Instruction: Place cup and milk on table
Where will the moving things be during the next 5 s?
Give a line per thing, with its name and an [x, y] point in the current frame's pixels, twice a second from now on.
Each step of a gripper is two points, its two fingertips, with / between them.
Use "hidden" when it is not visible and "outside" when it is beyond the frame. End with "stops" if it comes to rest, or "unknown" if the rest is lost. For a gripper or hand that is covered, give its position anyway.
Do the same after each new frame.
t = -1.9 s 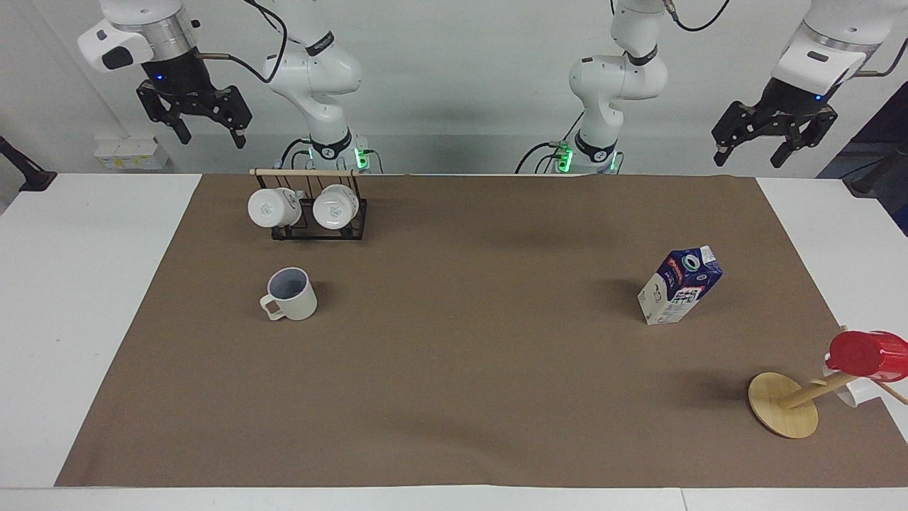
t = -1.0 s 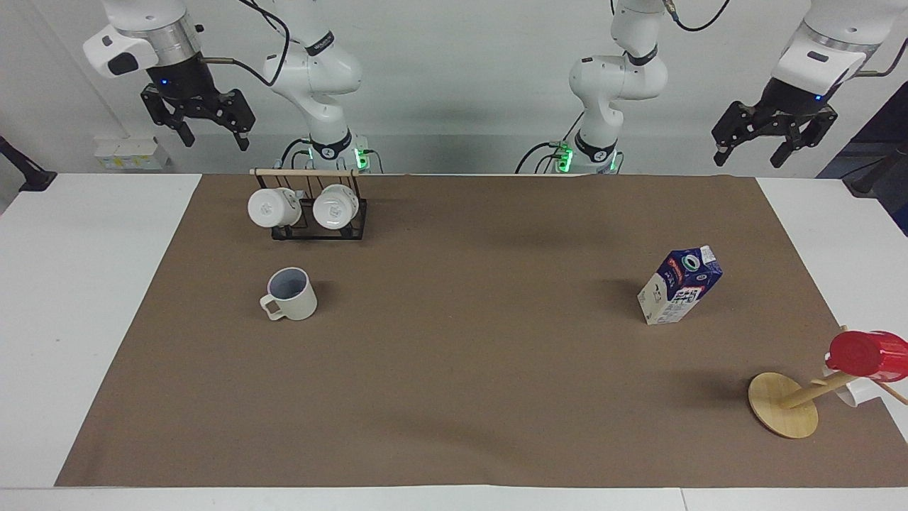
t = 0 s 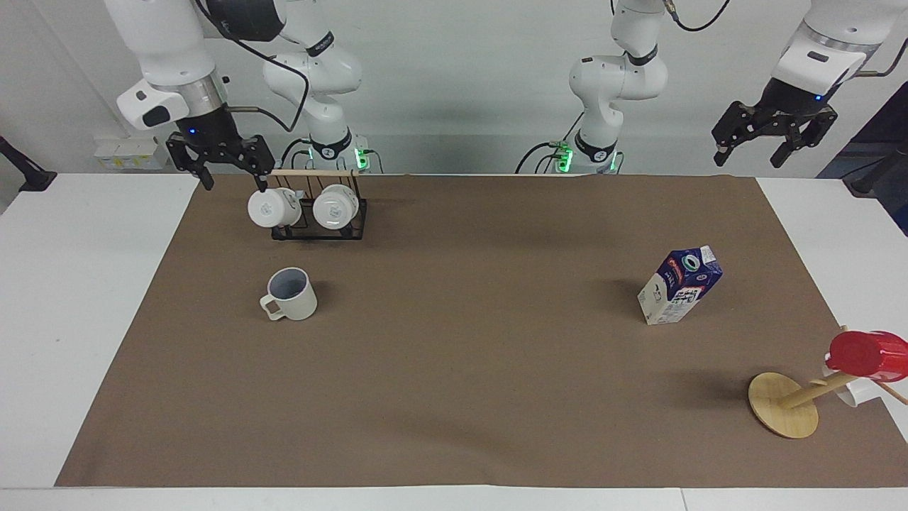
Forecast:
white mug with dark interior: [289, 294] [289, 294] [289, 294] [289, 294] [289, 294] [289, 294] [288, 300] [319, 291] [361, 281] [416, 279] [437, 279]
left gripper: [209, 189]/[264, 192] [241, 231]/[293, 232] [262, 258]/[313, 257] [277, 280]/[325, 278] [285, 290]/[331, 289] [290, 292]/[330, 291] [300, 294]/[315, 293] [333, 284]/[343, 285] [375, 274]/[385, 275] [430, 270]/[440, 273] [450, 272]/[460, 275]

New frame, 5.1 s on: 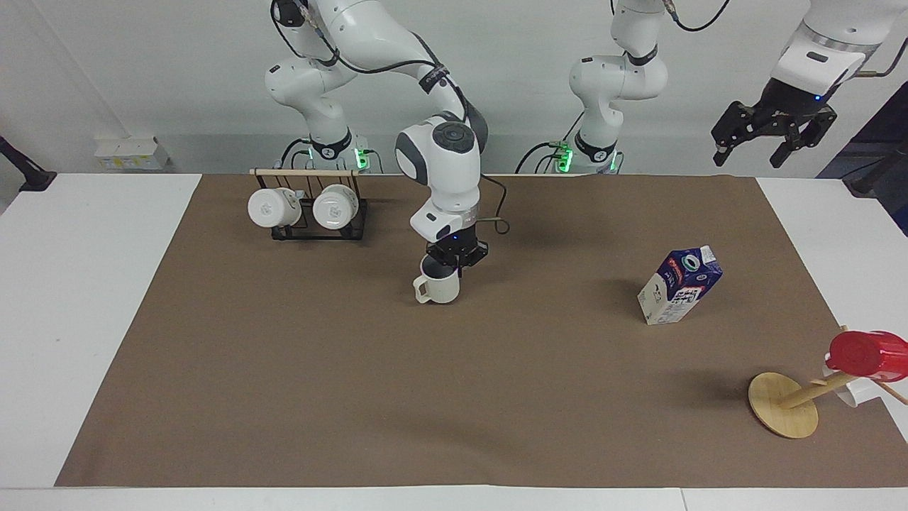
blue and white milk carton: [680, 285] [680, 285] [680, 285] [680, 285] [680, 285] [680, 285] [680, 285] [680, 285] [680, 286] [676, 286] [626, 278]
left gripper: [451, 273]/[461, 275] [455, 274]/[465, 277] [452, 276]/[470, 279] [439, 274]/[472, 277] [389, 258]/[436, 263] [325, 242]/[375, 247] [247, 211]/[299, 216] [184, 170]/[237, 177] stops
right gripper: [718, 165]/[776, 166] [718, 165]/[776, 166] [718, 166]/[776, 168] [716, 174]/[774, 176] [705, 208]/[760, 210] [691, 238]/[743, 241] [683, 258]/[731, 259] [675, 272]/[719, 273] [675, 275]/[714, 276] [671, 272]/[711, 273] [619, 261]/[658, 263]

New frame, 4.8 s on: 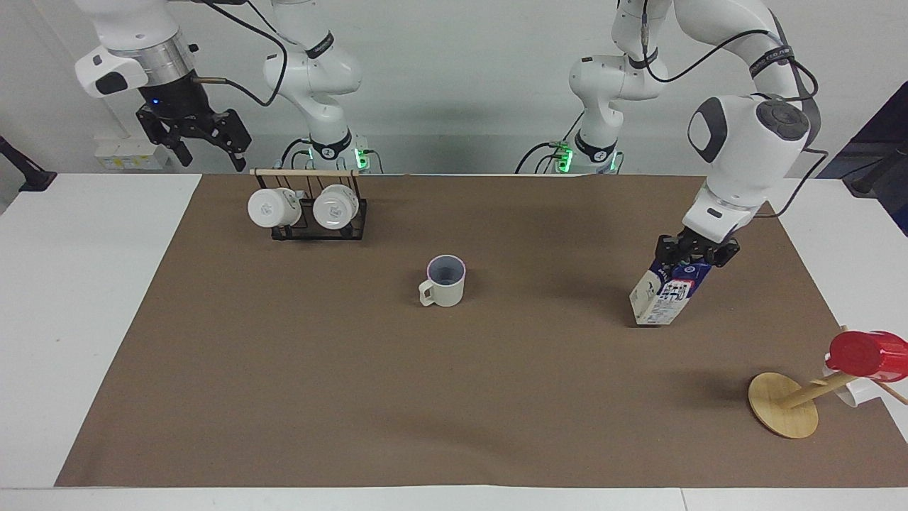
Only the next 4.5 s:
blue and white milk carton: [670, 284] [565, 270] [499, 268] [495, 267] [490, 266] [485, 265] stops
right gripper: [665, 268]/[705, 270] [554, 251]/[591, 253] [484, 253]/[521, 254] [480, 250]/[517, 251] [481, 248]/[525, 250] [494, 236]/[543, 239] [553, 196]/[604, 196] [623, 201]/[675, 203] [683, 183]/[737, 187] [706, 166]/[762, 171]

